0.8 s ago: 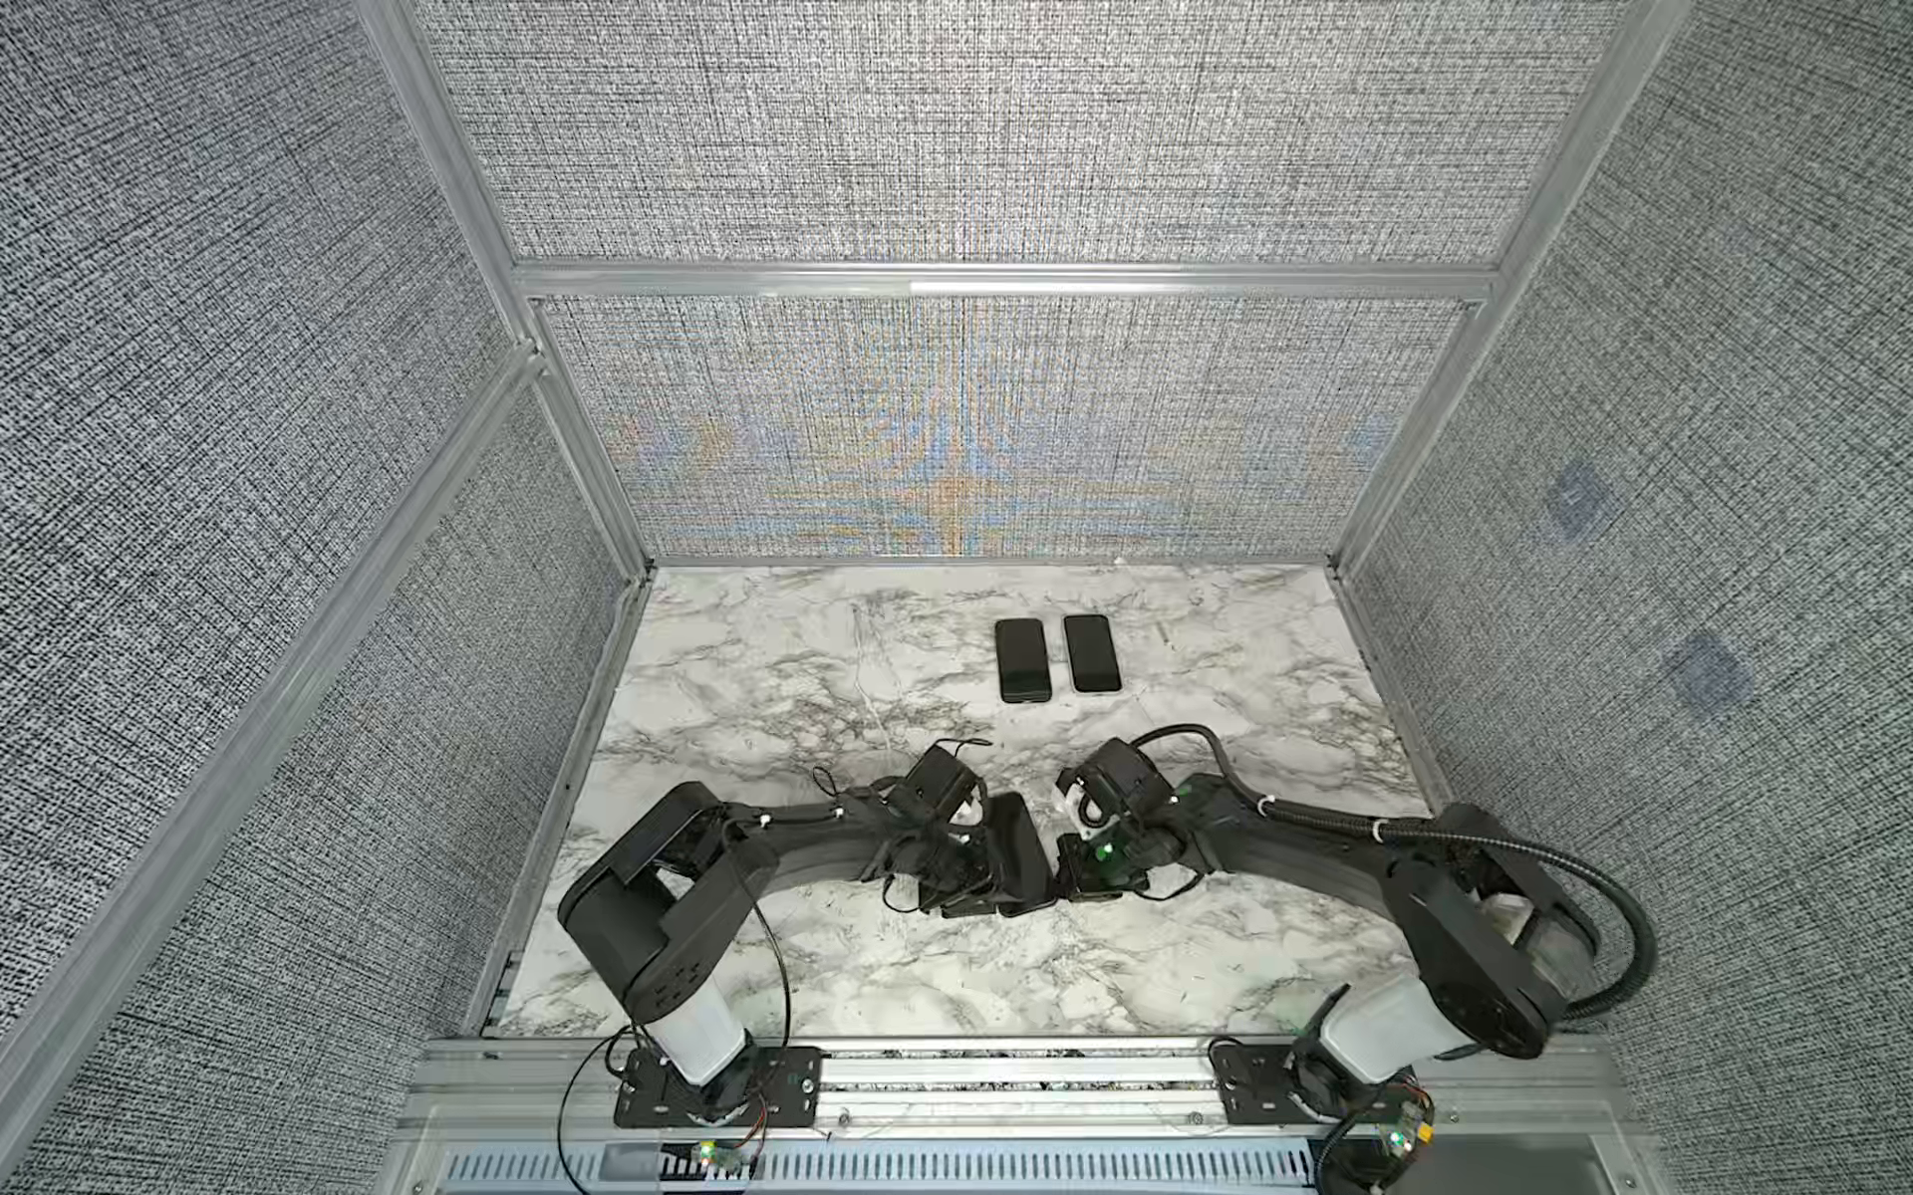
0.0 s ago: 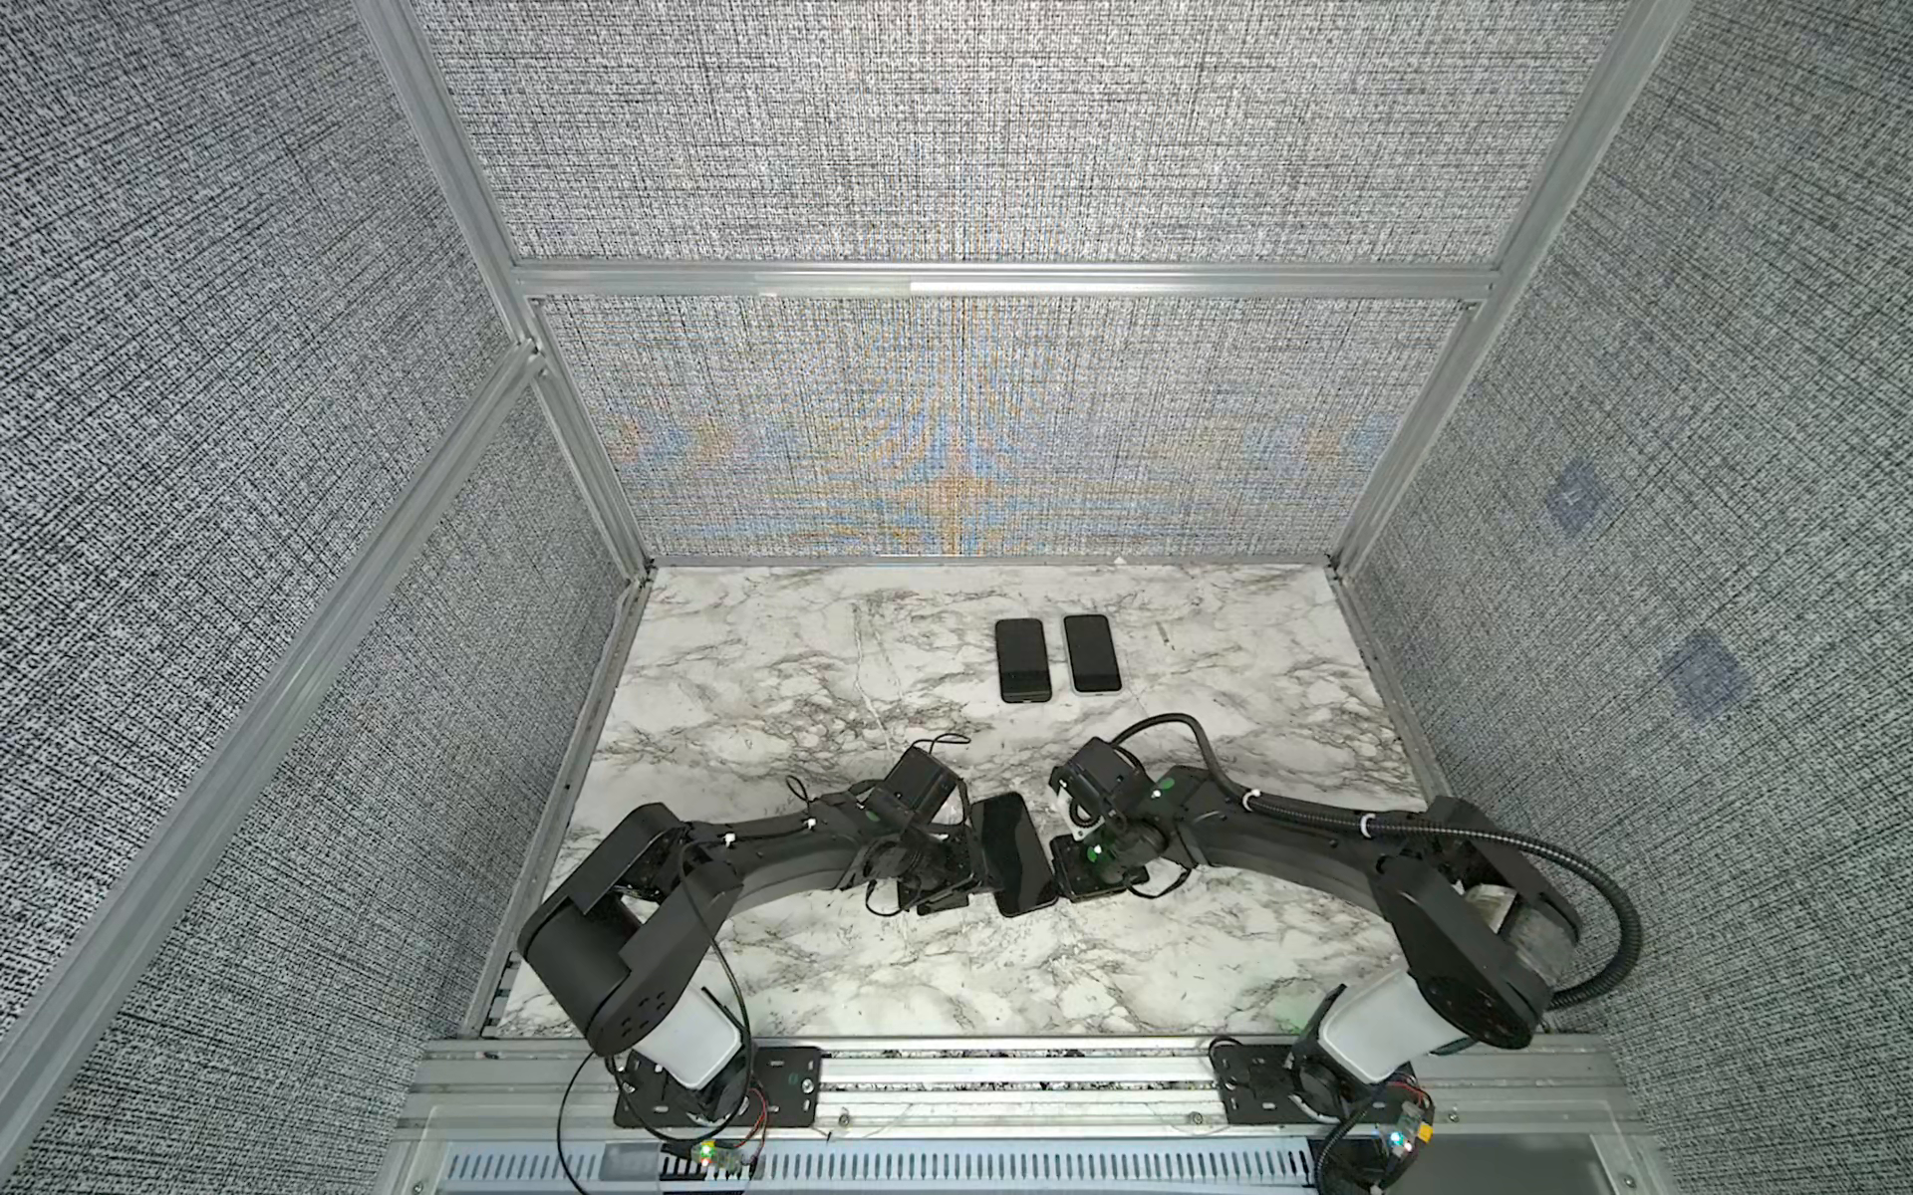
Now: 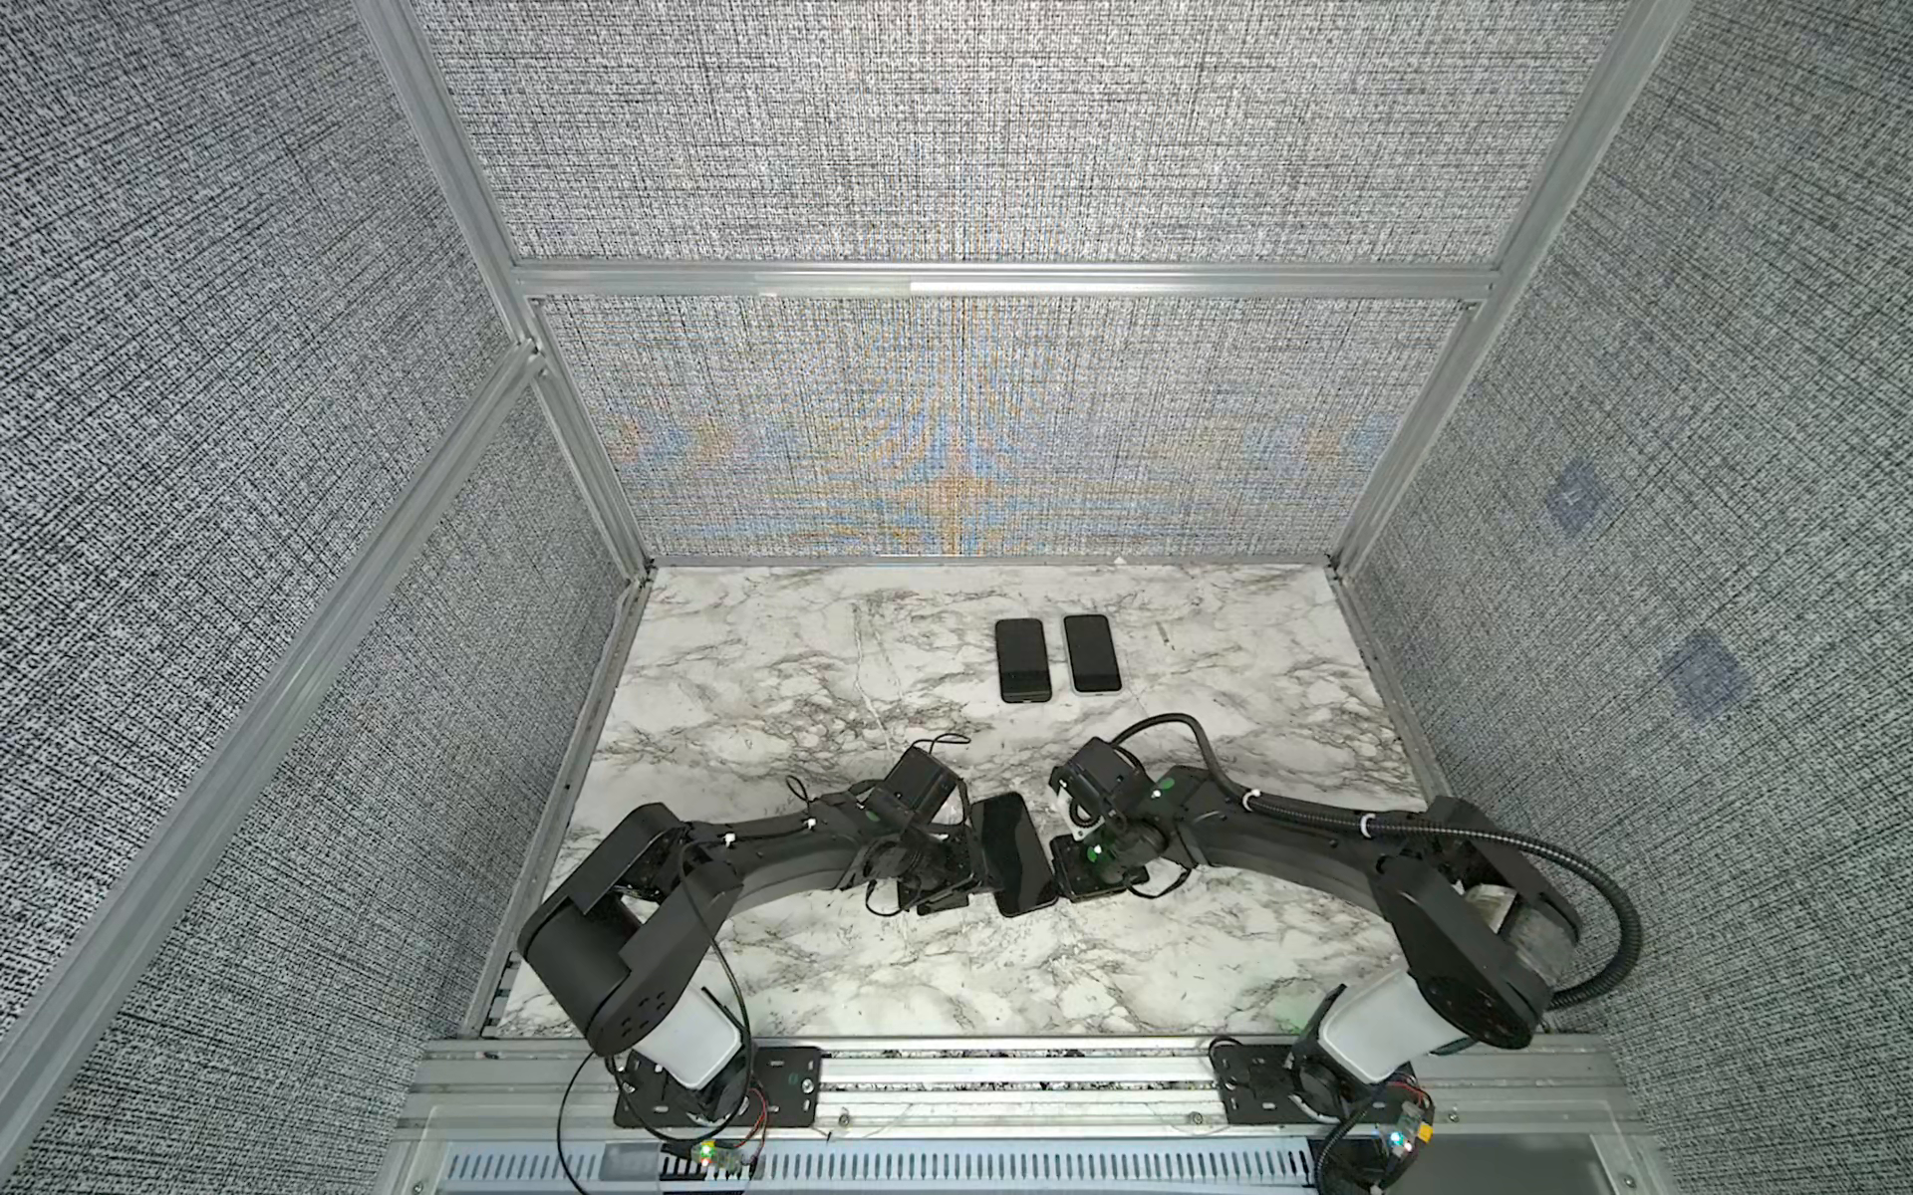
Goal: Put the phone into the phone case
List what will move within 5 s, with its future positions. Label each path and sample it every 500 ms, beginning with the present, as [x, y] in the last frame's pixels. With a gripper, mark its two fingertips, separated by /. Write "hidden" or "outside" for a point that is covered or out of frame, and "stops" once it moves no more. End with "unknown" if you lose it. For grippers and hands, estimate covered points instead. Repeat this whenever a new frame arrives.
black phone in case: [1013, 854] [1013, 854] [1013, 854] [1013, 854] [1013, 854] [1015, 854] [1018, 854] [1021, 854] [1029, 844] [1040, 825] [1076, 771]
robot's left gripper: [968, 900]/[1001, 885] [972, 896]/[1004, 882] [967, 891]/[1000, 877] [923, 878]/[965, 856] [876, 877]/[937, 847] [859, 882]/[924, 850] [863, 882]/[926, 849] [869, 878]/[931, 846] [869, 878]/[931, 845] [872, 874]/[934, 840] [884, 839]/[948, 811]
robot's right gripper: [1055, 890]/[1066, 888] [1053, 893]/[1063, 890] [1056, 891]/[1066, 888] [1020, 869]/[1057, 858] [993, 868]/[1060, 845] [989, 868]/[1055, 846] [991, 864]/[1052, 845] [993, 863]/[1046, 846] [999, 863]/[1051, 846] [1013, 847]/[1067, 832] [1042, 780]/[1094, 771]

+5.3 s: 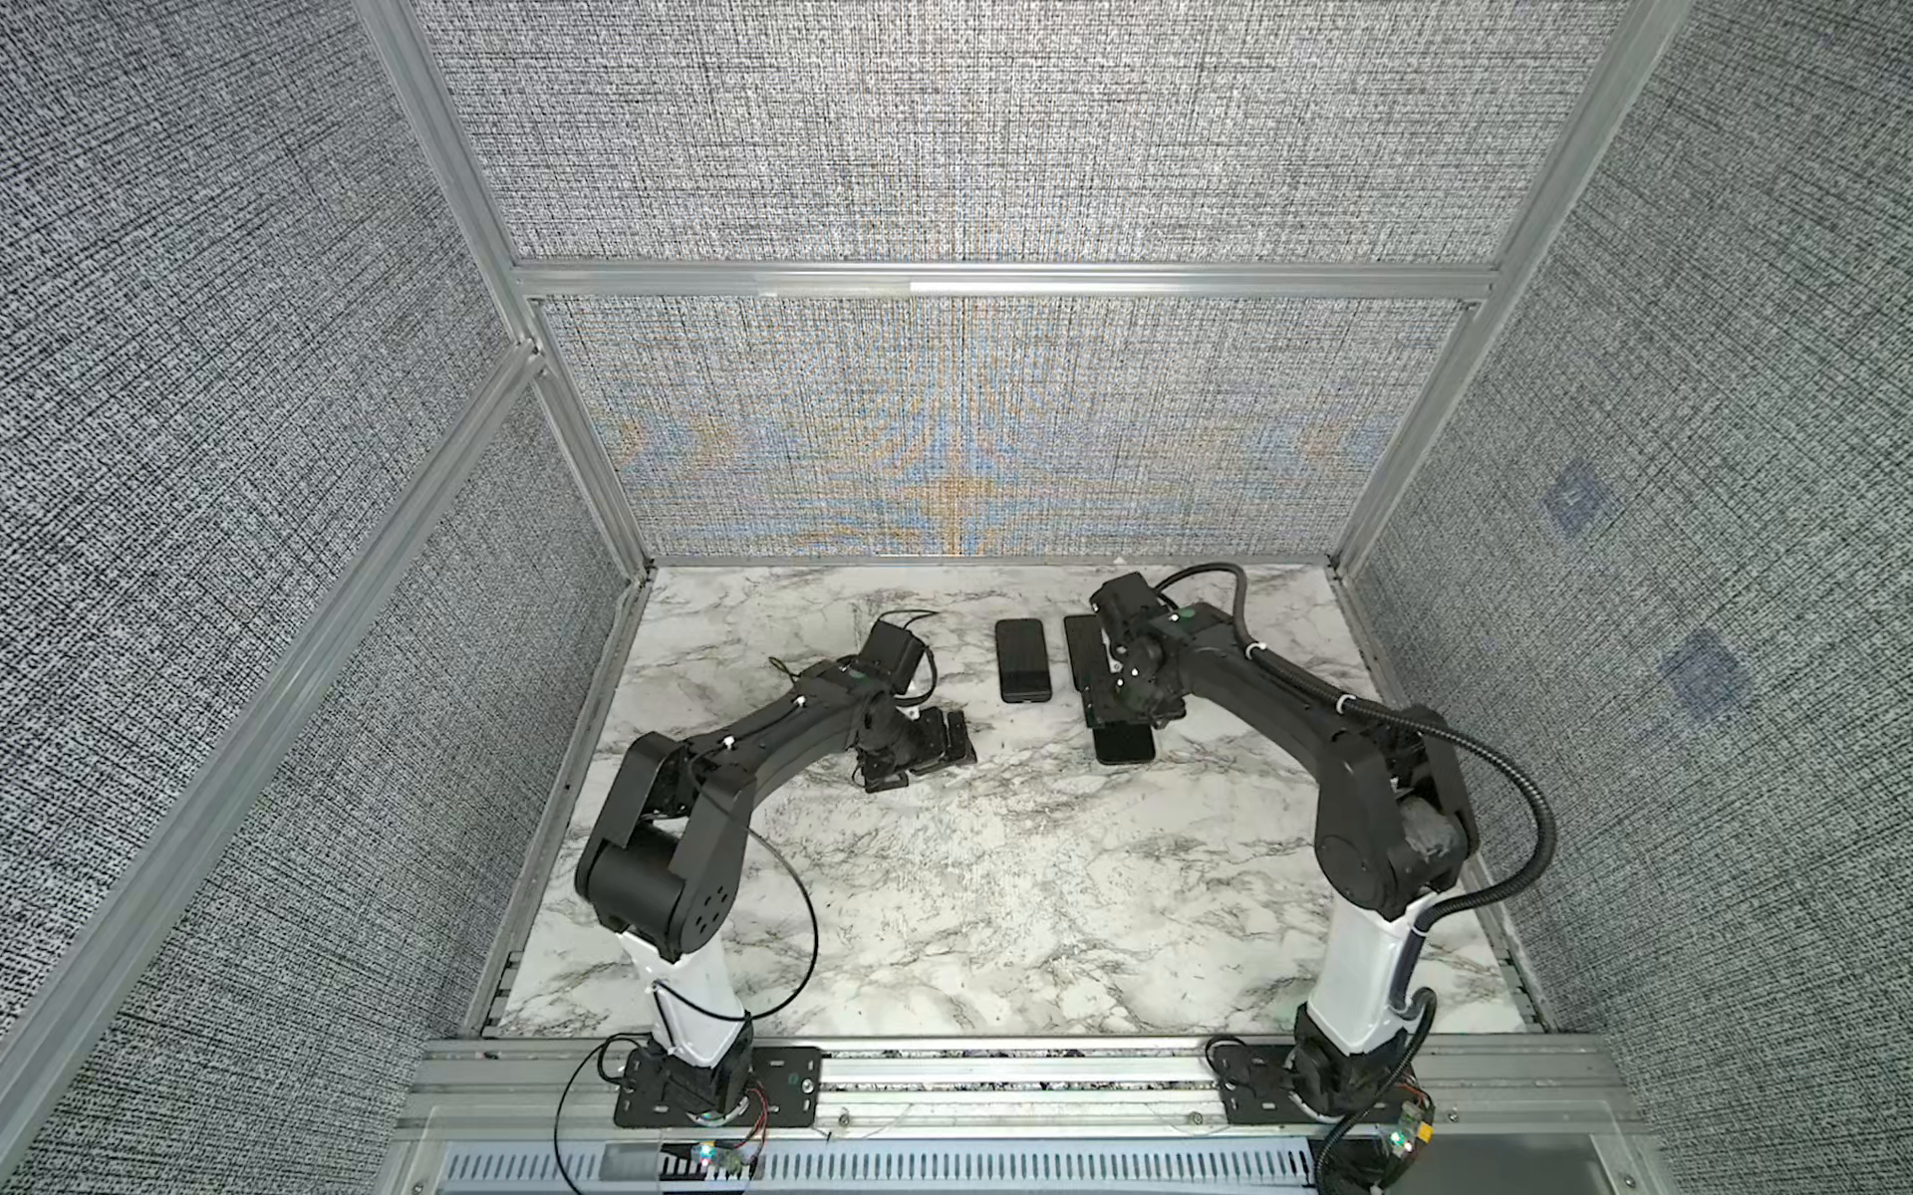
black phone in case: [1115, 714] [1150, 662] [1161, 645] stops
robot's left gripper: [910, 780]/[973, 759] [937, 721]/[999, 707] [942, 707]/[1002, 693] [943, 710]/[1002, 694] [937, 716]/[995, 700] [935, 717]/[993, 700] [926, 714]/[986, 698] [862, 717]/[931, 710] [728, 724]/[791, 721] [713, 736]/[765, 732] [695, 724]/[769, 715]
robot's right gripper: [1093, 715]/[1145, 710] [1136, 657]/[1186, 654] [1145, 644]/[1192, 640] [1145, 647]/[1191, 644] [1140, 650]/[1186, 647] [1138, 649]/[1186, 646] [1134, 632]/[1191, 624] [1172, 699]/[1240, 688] [1179, 736]/[1251, 721] [1200, 720]/[1275, 717] [1196, 719]/[1265, 715]

